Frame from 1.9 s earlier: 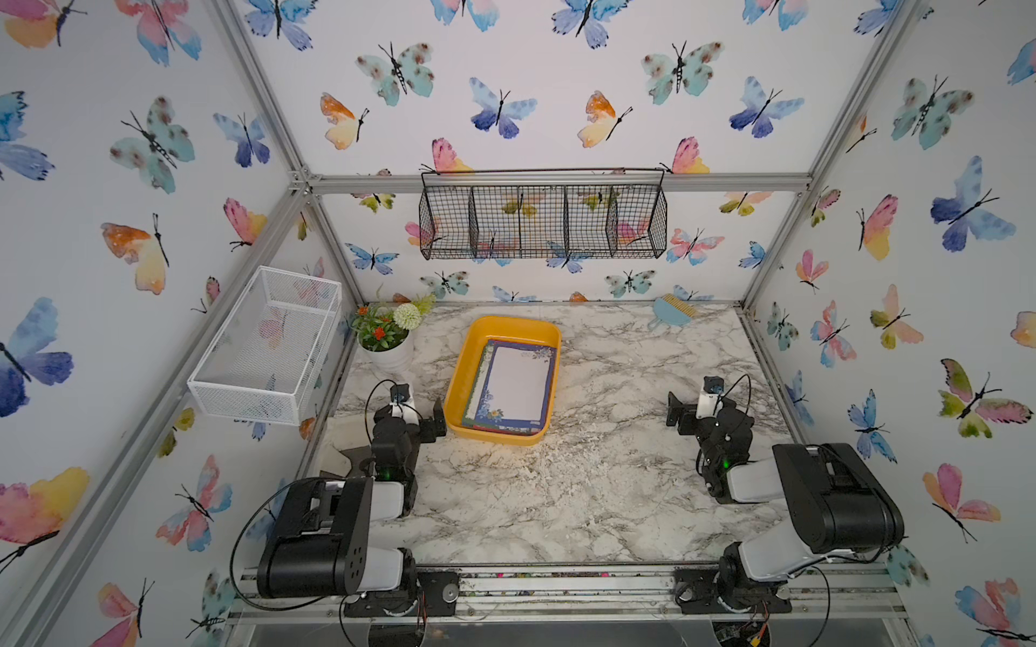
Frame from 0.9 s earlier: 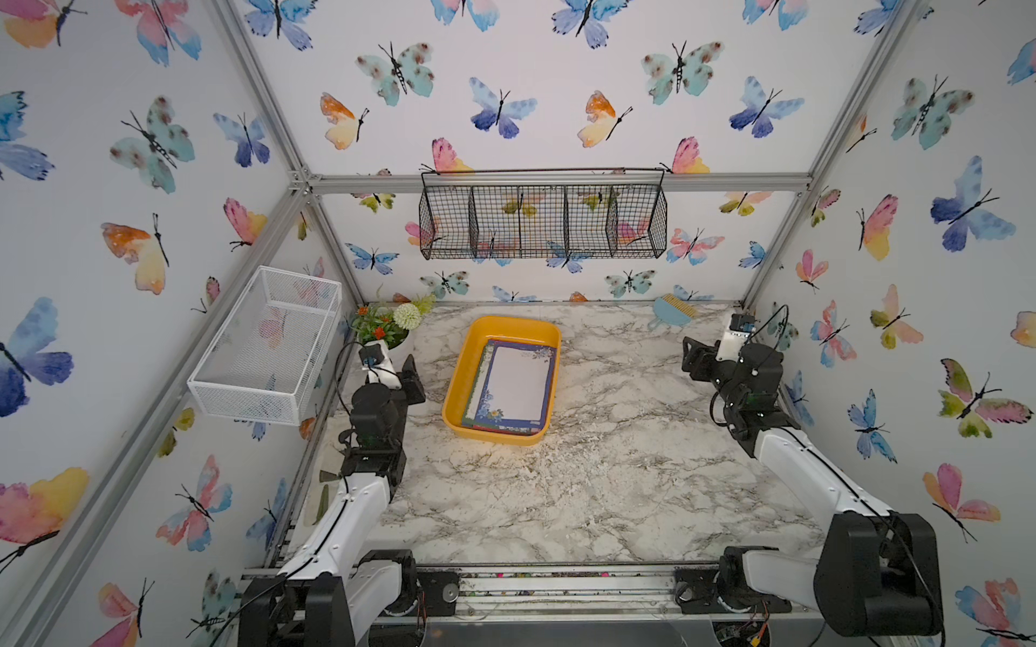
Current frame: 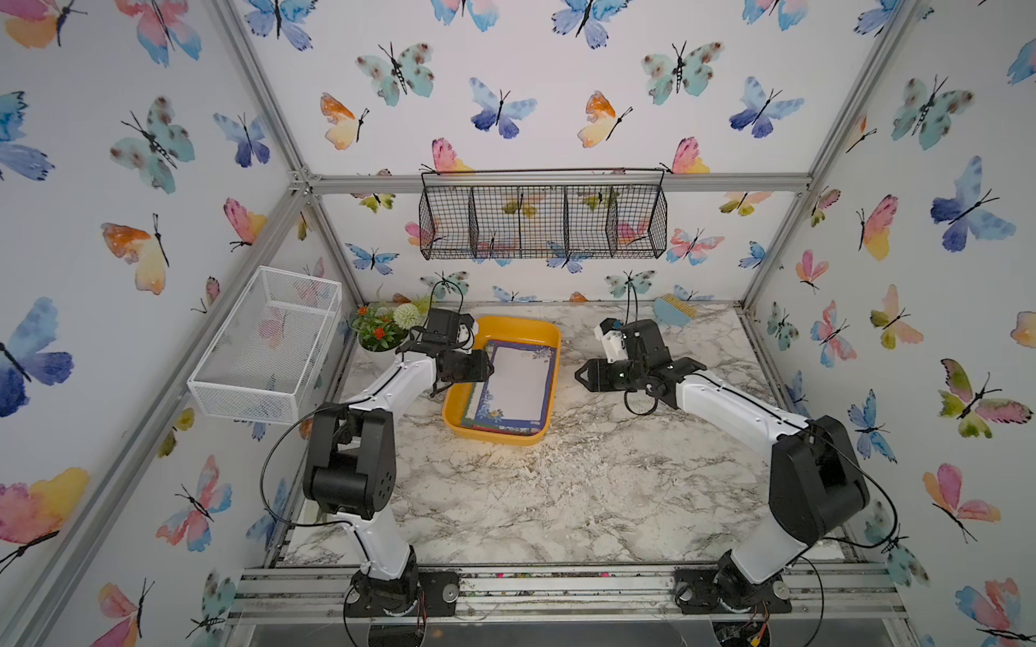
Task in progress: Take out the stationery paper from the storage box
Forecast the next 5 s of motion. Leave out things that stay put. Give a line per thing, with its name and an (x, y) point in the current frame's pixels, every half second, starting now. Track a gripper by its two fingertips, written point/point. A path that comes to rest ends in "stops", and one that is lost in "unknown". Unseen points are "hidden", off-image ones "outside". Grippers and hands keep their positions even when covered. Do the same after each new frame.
robot's left gripper: (477, 370)/(493, 370) (478, 375)/(494, 375) (480, 384)/(497, 383) (487, 388)/(499, 387) (493, 388)/(502, 387) (485, 380)/(497, 379) (477, 372)/(493, 370) (484, 379)/(500, 377) (487, 382)/(503, 381) stops
robot's right gripper: (577, 375)/(591, 375) (557, 384)/(571, 384) (552, 385)/(564, 385) (550, 384)/(562, 384) stops

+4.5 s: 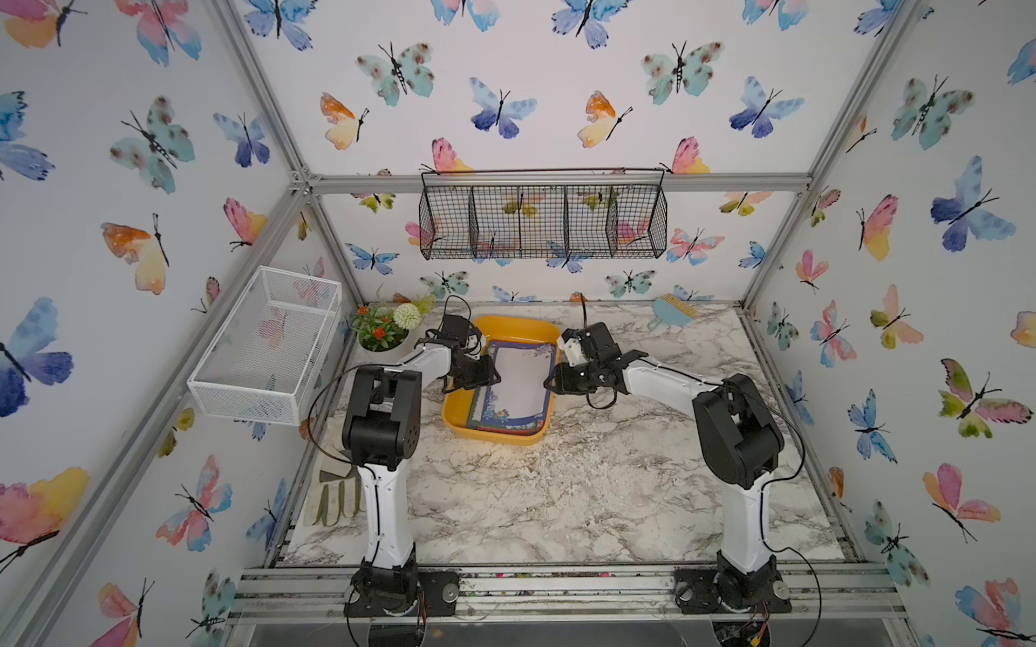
blue-bordered stationery paper: (518, 383) (522, 382) (525, 382) (527, 382) (528, 382) (529, 383) (523, 346) (515, 300) (529, 272) (563, 285) (571, 302)
robot's left gripper: (489, 382)/(501, 379) (494, 383)/(502, 380) (496, 379)/(503, 375) (501, 375)/(506, 371) (503, 376)/(510, 370) (509, 380)/(514, 376) (503, 371)/(504, 371) (503, 317)/(504, 317) (502, 293)/(503, 294) (513, 314)/(513, 316) (523, 327)/(523, 328)
robot's right gripper: (543, 385)/(553, 386) (543, 385)/(553, 386) (543, 385)/(553, 386) (543, 385)/(553, 386) (543, 386)/(553, 386) (543, 386)/(553, 387) (545, 381)/(564, 382) (562, 373)/(584, 368) (592, 358)/(614, 333) (603, 373)/(621, 331) (599, 361)/(613, 322)

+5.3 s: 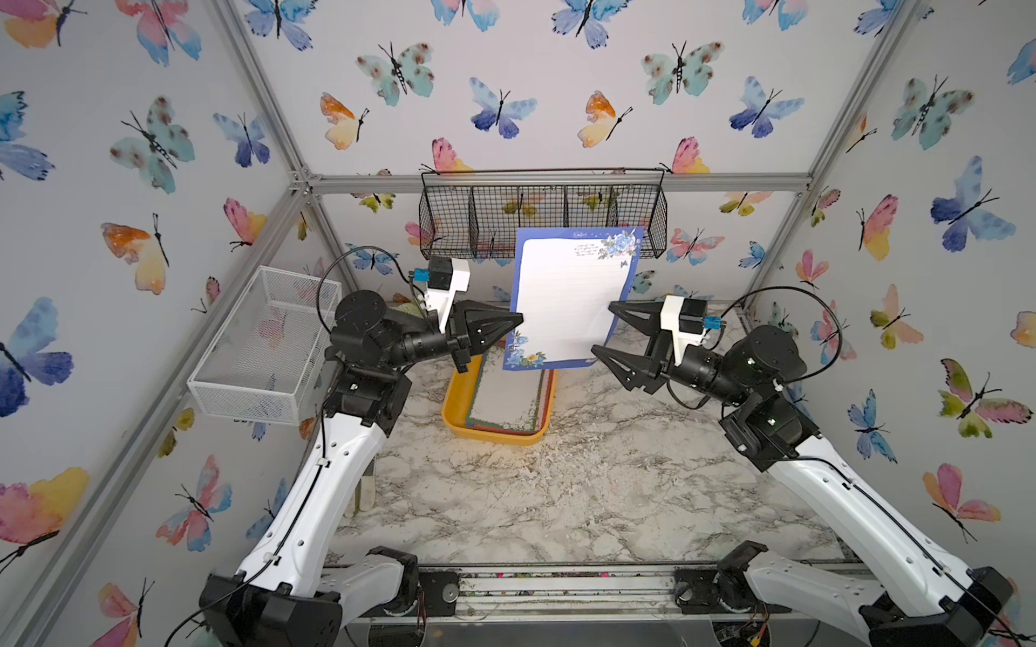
blue-bordered stationery paper: (571, 298) (559, 286) (547, 275) (555, 284) (561, 284) (565, 295) (570, 309) (579, 329) (612, 374) (625, 398) (635, 402)
robot's left gripper: (519, 312)/(519, 314) (514, 286)/(514, 288) (508, 296)/(509, 298) (508, 303)/(508, 304) (512, 302)/(512, 303) (514, 300)/(515, 302) (516, 297)/(518, 302) (491, 293)/(510, 307) (470, 300)/(493, 306) (466, 303)/(490, 307) (464, 307)/(487, 309)
robot's right gripper: (593, 345)/(610, 306) (591, 308)/(617, 269) (596, 302)/(614, 268) (593, 302)/(595, 280) (594, 297)/(594, 286) (593, 297)/(593, 287) (597, 294)/(597, 294) (600, 329)/(600, 329) (624, 368)/(625, 368) (639, 391)/(640, 392) (653, 398)/(655, 400)

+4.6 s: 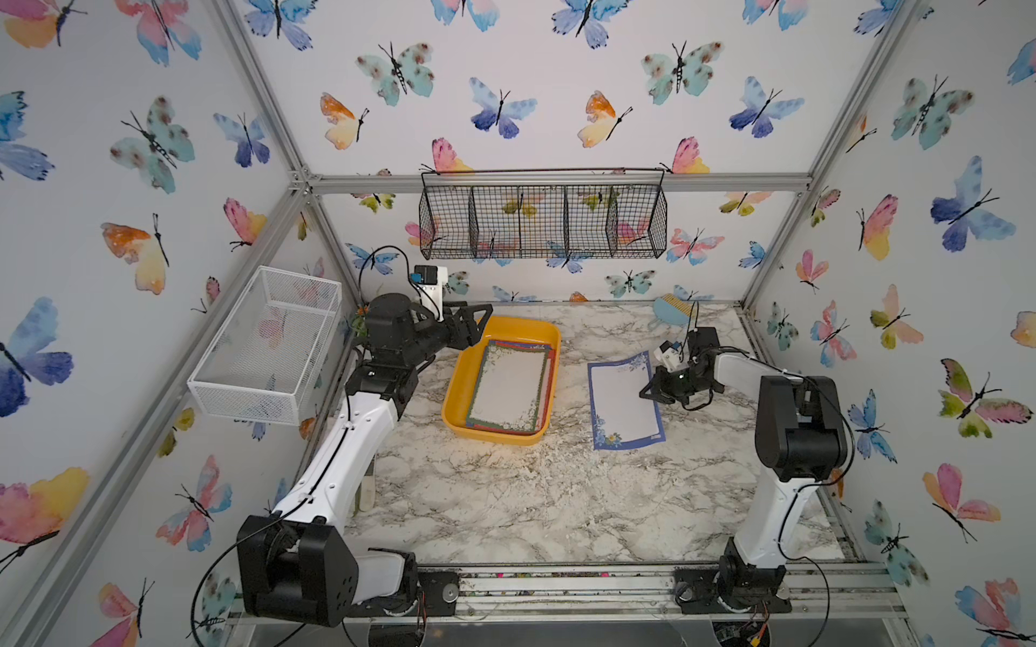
robot's left gripper: (466, 304)/(490, 307) (463, 308)/(486, 309) (457, 309)/(480, 308) (452, 310)/(473, 307) (470, 335)/(490, 335) (473, 361)/(494, 362) (478, 375)/(498, 376) stops
robot's right gripper: (641, 395)/(642, 396) (655, 399)/(657, 400) (658, 393)/(676, 398) (672, 384)/(693, 389) (593, 378)/(612, 377) (557, 383)/(574, 383) (554, 381)/(570, 381) stops

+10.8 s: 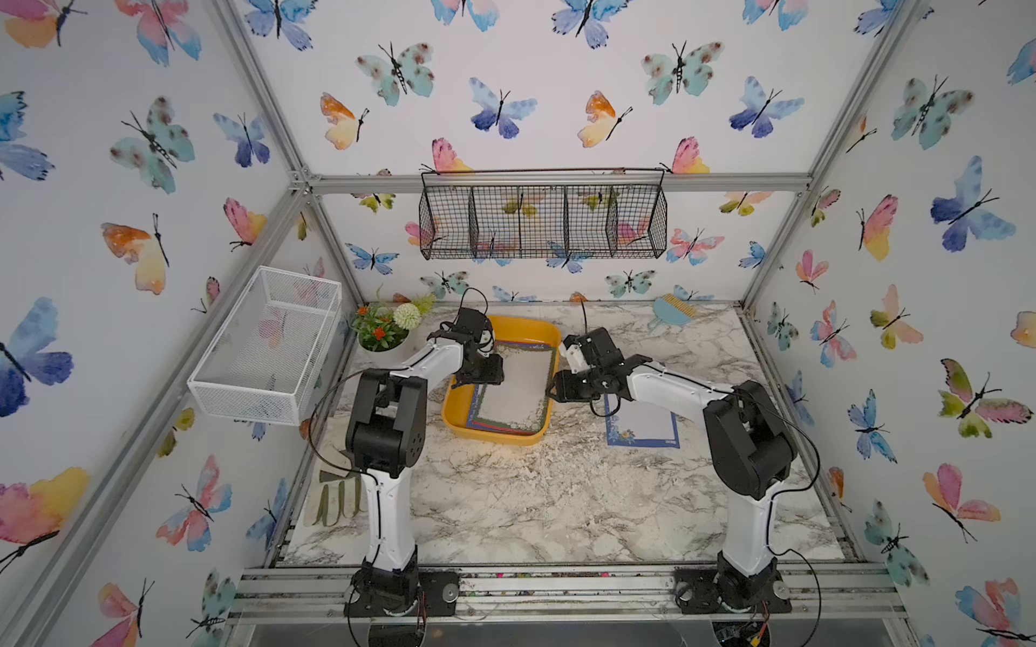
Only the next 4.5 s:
robot's left gripper: (485, 378)/(504, 378) (486, 381)/(503, 381) (488, 381)/(503, 381) (491, 380)/(505, 378) (490, 383)/(505, 381) (497, 382)/(507, 381) (502, 384)/(507, 382) stops

